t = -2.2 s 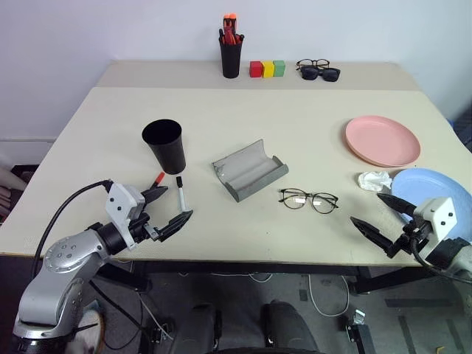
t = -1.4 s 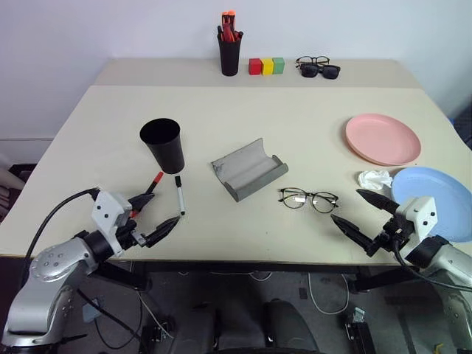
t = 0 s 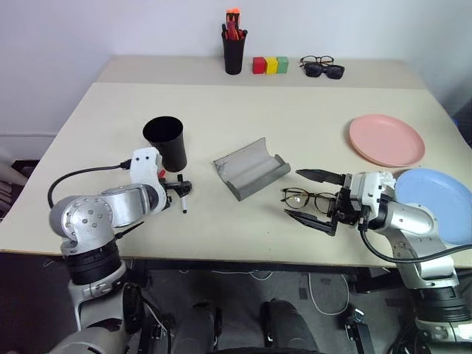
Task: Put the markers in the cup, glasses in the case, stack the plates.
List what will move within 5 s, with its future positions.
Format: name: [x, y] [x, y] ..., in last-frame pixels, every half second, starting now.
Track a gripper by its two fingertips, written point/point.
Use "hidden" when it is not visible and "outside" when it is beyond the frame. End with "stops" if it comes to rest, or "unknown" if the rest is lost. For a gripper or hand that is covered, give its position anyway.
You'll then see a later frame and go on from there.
white marker with black cap: [182, 195] [182, 195] [182, 195] [182, 195] [182, 195] [188, 192] [195, 189] [195, 189] [195, 189] [192, 190] [219, 176]
left gripper: [153, 179]/[186, 188] [168, 184]/[188, 188] [166, 189]/[185, 184] [158, 194]/[185, 184] [170, 192]/[183, 190] [170, 190]/[187, 187] [166, 188]/[196, 180] [172, 186]/[206, 174] [180, 189]/[206, 177] [187, 187]/[192, 185] [218, 172]/[223, 173]
right gripper: [284, 209]/[296, 171] [283, 211]/[296, 173] [284, 212]/[297, 175] [284, 210]/[298, 175] [284, 209]/[298, 174] [283, 208]/[298, 173] [282, 205]/[297, 171] [283, 204]/[298, 169] [284, 206]/[300, 171] [285, 206]/[301, 173] [292, 197]/[311, 167]

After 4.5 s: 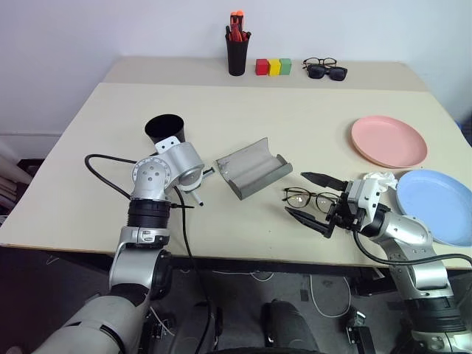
white marker with black cap: [192, 190] [219, 176] [217, 124] [185, 67] [174, 88] [164, 104] [162, 146] stops
red and black marker: hidden hidden hidden hidden hidden hidden [145, 195] [145, 195] [145, 195] [143, 194] [206, 182]
left gripper: [187, 187]/[192, 185] [218, 172]/[223, 173] [216, 124]/[222, 126] [181, 73]/[187, 74] [170, 92]/[176, 93] [155, 112]/[173, 113] [132, 108]/[169, 113] [119, 165]/[149, 179] [128, 188]/[154, 204] [138, 193]/[147, 199] [204, 183]/[207, 186]
right gripper: [285, 206]/[301, 173] [292, 197]/[311, 167] [297, 185]/[320, 159] [299, 174]/[323, 151] [297, 172]/[319, 145] [295, 170]/[315, 141] [295, 170]/[316, 142] [291, 180]/[310, 152] [280, 210]/[292, 176] [277, 222]/[280, 187] [280, 218]/[289, 185]

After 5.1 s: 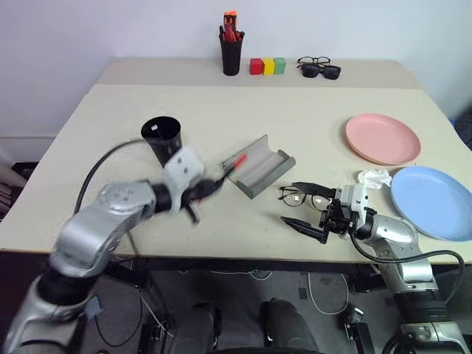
red and black marker: [222, 179] [184, 124] [164, 111] [170, 142] stops
gray glasses case: [258, 167] [258, 167] [258, 167] [258, 167] [258, 167] [258, 167] [258, 164] [256, 161] [262, 161] stops
left gripper: [220, 180]/[223, 184] [181, 128]/[186, 130] [151, 99]/[168, 103] [178, 109]/[212, 121] [247, 133]/[274, 150] [249, 161]/[271, 182] [245, 173]/[258, 189] [244, 174]/[250, 184] [247, 172]/[251, 181] [249, 167]/[252, 183] [251, 156]/[256, 187]
right gripper: [280, 217]/[292, 184] [279, 204]/[293, 172] [278, 195]/[294, 163] [280, 193]/[298, 164] [297, 197]/[322, 172] [311, 196]/[340, 173] [312, 193]/[341, 171] [314, 201]/[342, 176] [320, 215]/[346, 189] [324, 221]/[349, 195] [323, 217]/[348, 190]

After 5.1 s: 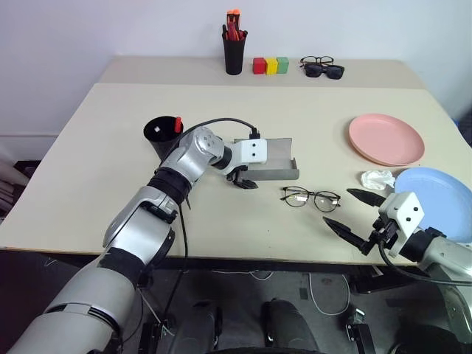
round thin-framed eyeglasses: [309, 199] [309, 199] [309, 199] [309, 199] [308, 199] [300, 192] [282, 161] [261, 141] [254, 153] [258, 162] [263, 165]
left gripper: [252, 155]/[258, 187] [239, 197]/[240, 225] [232, 203]/[243, 229] [221, 211]/[230, 240] [218, 208]/[227, 238] [214, 207]/[224, 235] [210, 205]/[222, 232] [204, 204]/[218, 230] [198, 206]/[215, 232] [197, 199]/[212, 221] [203, 162]/[211, 171]
right gripper: [322, 217]/[347, 190] [316, 215]/[327, 186] [305, 208]/[308, 178] [304, 206]/[307, 178] [303, 205]/[305, 183] [298, 189]/[298, 186] [281, 162]/[281, 158] [260, 143]/[260, 139] [252, 156]/[253, 153] [260, 163]/[261, 156] [285, 153]/[292, 130]

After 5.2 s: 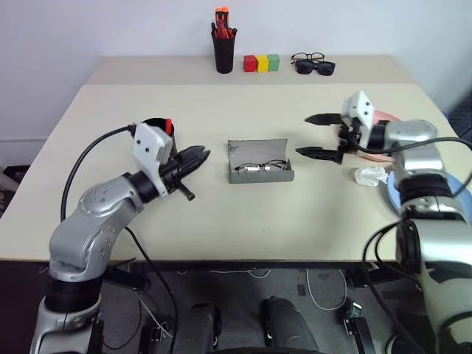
left gripper: [205, 147]/[210, 151] [248, 106]/[251, 110] [234, 112]/[237, 116] [249, 133]/[252, 137] [252, 137]/[255, 141] [252, 129]/[255, 132] [255, 128]/[257, 132] [255, 131]/[257, 135] [254, 134]/[256, 137] [250, 134]/[252, 138] [248, 140]/[250, 144]
right gripper: [296, 150]/[304, 119] [333, 201]/[353, 176] [340, 204]/[367, 178] [337, 201]/[364, 175] [331, 197]/[357, 170] [329, 195]/[354, 169] [327, 195]/[352, 169] [325, 195]/[349, 169] [323, 195]/[347, 169] [322, 196]/[344, 170] [320, 197]/[342, 171]

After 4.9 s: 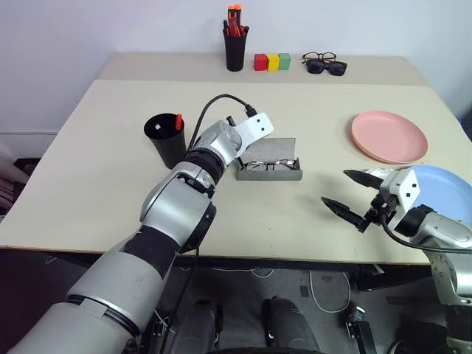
gray glasses case: [264, 160] [269, 163] [271, 166] [273, 173] [275, 179] [277, 188] [278, 199] [280, 205] stops
round thin-framed eyeglasses: [268, 165] [271, 169] [272, 172] [274, 178] [277, 185] hidden hidden hidden hidden hidden hidden
blue plate: [436, 204] [436, 204] [436, 204] [436, 204] [436, 204] [436, 204] [436, 204] [436, 202] [437, 195] [463, 164] [423, 131]
left gripper: [245, 139]/[247, 142] [260, 147]/[262, 150] [272, 162]/[274, 166] [268, 142]/[270, 145] [263, 121]/[266, 125] [270, 135]/[273, 139] [292, 141]/[294, 145] [307, 151]/[310, 161] [291, 176]/[295, 218] [286, 168]/[294, 207] [270, 160]/[287, 192]
right gripper: [321, 197]/[343, 171] [318, 198]/[339, 172] [316, 198]/[338, 171] [317, 196]/[339, 170] [318, 194]/[339, 168] [340, 198]/[368, 177] [371, 204]/[404, 187] [396, 212]/[430, 201] [395, 209]/[416, 202] [420, 184]/[424, 172] [381, 145]/[386, 137]

